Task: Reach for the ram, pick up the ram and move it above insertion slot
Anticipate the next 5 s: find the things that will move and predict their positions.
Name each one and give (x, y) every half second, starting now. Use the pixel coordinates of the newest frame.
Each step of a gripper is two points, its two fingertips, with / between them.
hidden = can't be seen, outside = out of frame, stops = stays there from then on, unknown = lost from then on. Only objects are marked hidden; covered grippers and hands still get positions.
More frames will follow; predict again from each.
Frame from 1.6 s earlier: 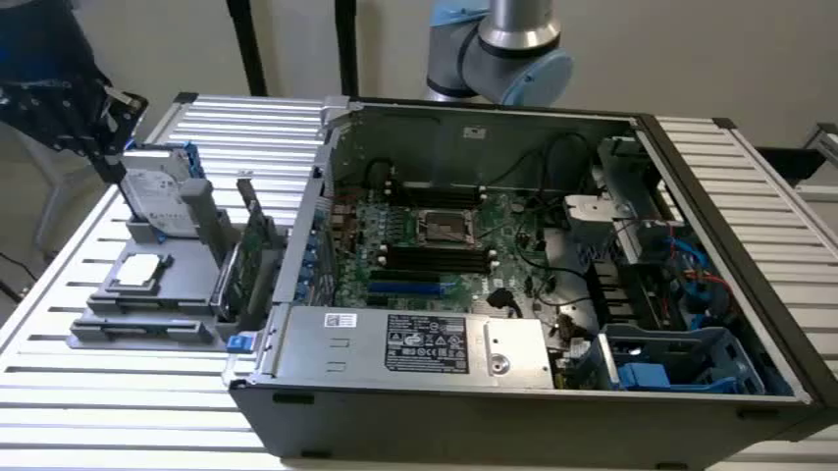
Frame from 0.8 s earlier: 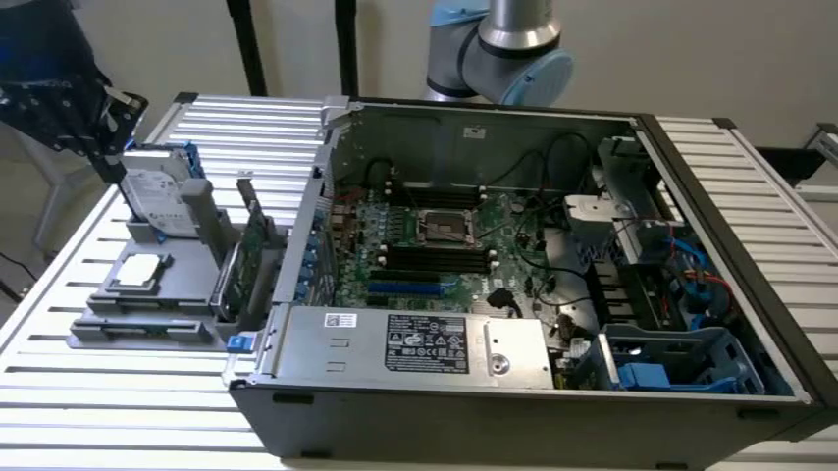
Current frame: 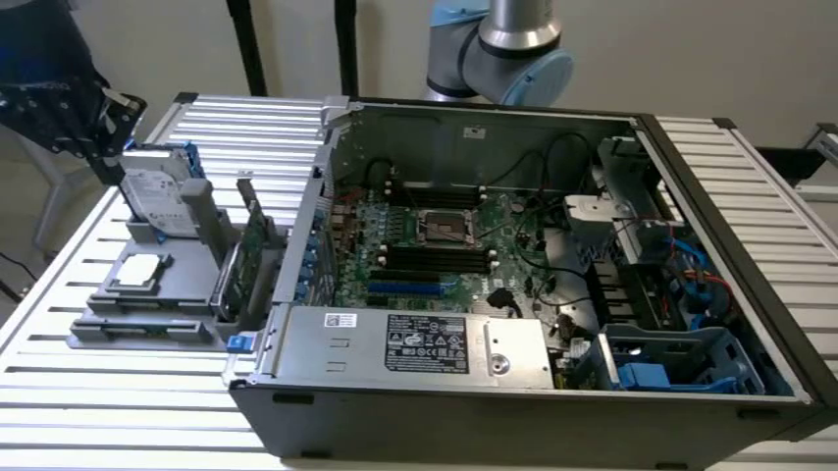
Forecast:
gripper: (118, 178)/(117, 178) (114, 185)/(113, 185) (111, 192)/(110, 192) (110, 197)/(109, 197) (109, 202)/(108, 202) (107, 210)/(106, 210) (106, 218)/(106, 218) stops

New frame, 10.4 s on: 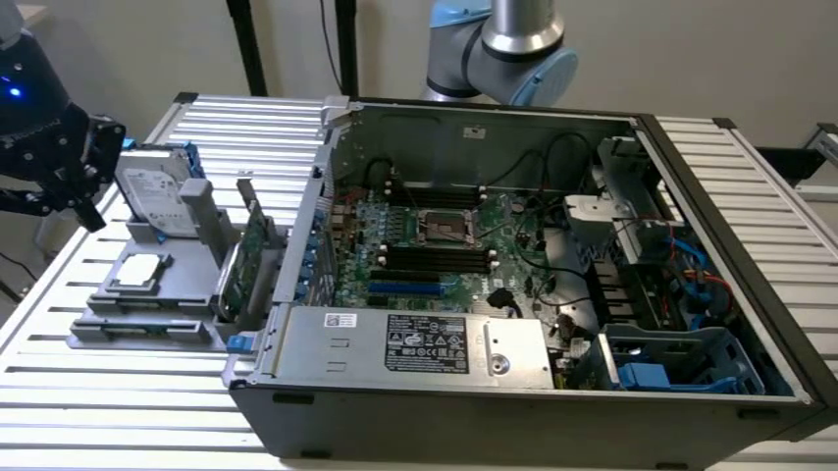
gripper: (99, 226)/(98, 226) (98, 226)/(98, 227) (98, 226)/(97, 227) (97, 227)/(97, 227) (97, 227)/(97, 228) (97, 228)/(97, 229) (99, 229)/(99, 230) (101, 230)/(100, 230) (104, 228)/(99, 237) (109, 231)/(96, 255) (110, 243)/(95, 270)

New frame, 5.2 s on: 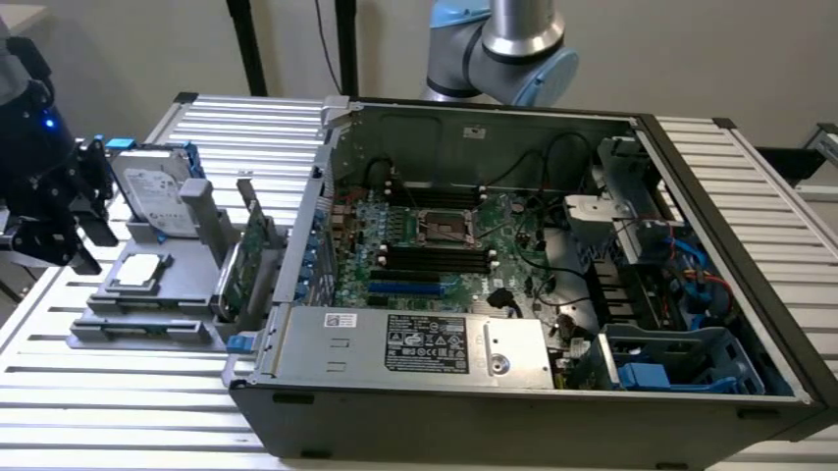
gripper: (110, 247)/(96, 275) (113, 255)/(100, 282) (117, 261)/(104, 289) (121, 268)/(109, 295) (125, 274)/(113, 301) (129, 279)/(117, 306) (132, 285)/(121, 312) (135, 291)/(124, 318) (137, 298)/(127, 325) (139, 305)/(129, 332) (141, 311)/(131, 338)

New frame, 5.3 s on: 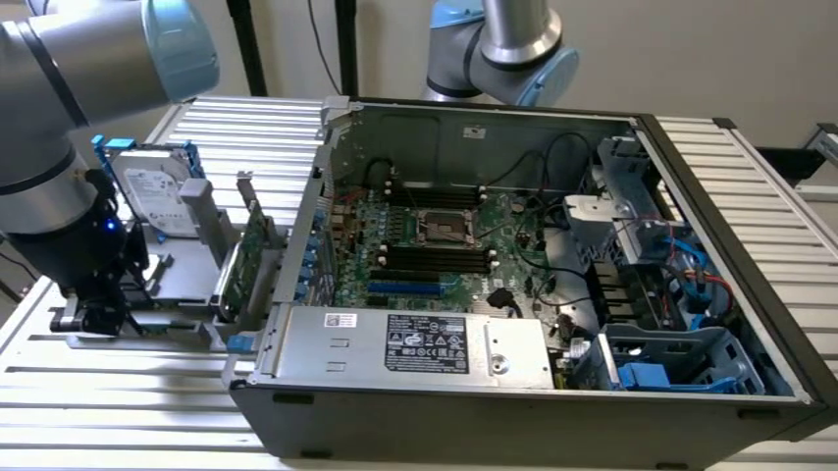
gripper: (143, 315)/(133, 342) (145, 319)/(135, 345) (145, 320)/(136, 346) (144, 328)/(140, 340) stops

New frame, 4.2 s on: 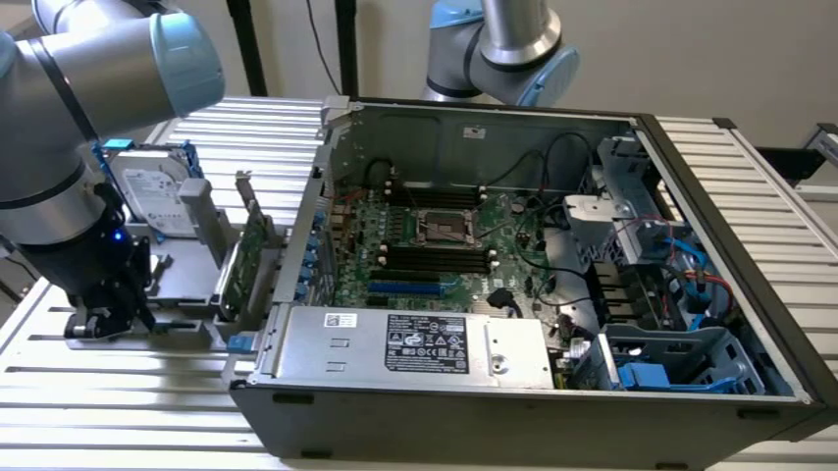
green RAM stick: (138, 328) (134, 324) (131, 320) (128, 315) (125, 311) (121, 300) (116, 288) (111, 276) (107, 264) (111, 251) (123, 239)
gripper: (144, 334)/(143, 336) (144, 334)/(143, 336) (142, 332)/(142, 334) (139, 327)/(138, 329) (134, 319)/(133, 321) (126, 307)/(125, 309) (118, 293)/(117, 295) (113, 279)/(112, 281) (117, 263)/(116, 265) (132, 246)/(131, 248) (145, 228)/(144, 230)

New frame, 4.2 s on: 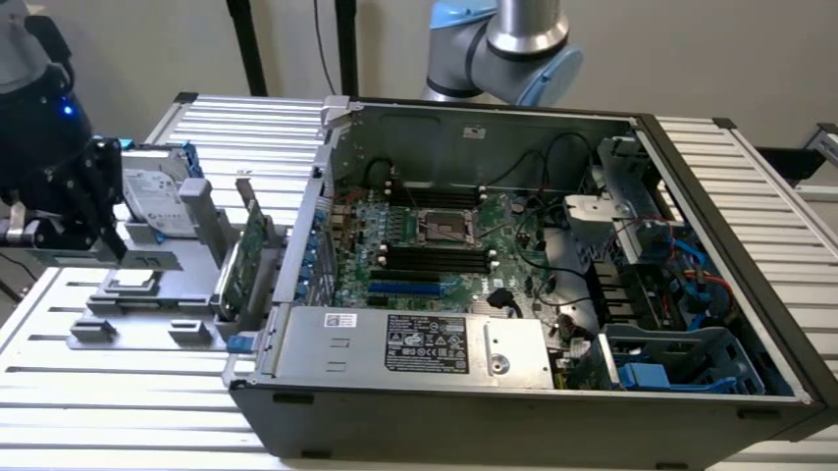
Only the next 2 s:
green RAM stick: (105, 259) (116, 246) (127, 234) (138, 221) (150, 208)
gripper: (124, 256)/(122, 258) (138, 239)/(136, 241) (150, 221)/(149, 223) (165, 204)/(164, 206) (185, 198)/(184, 200)

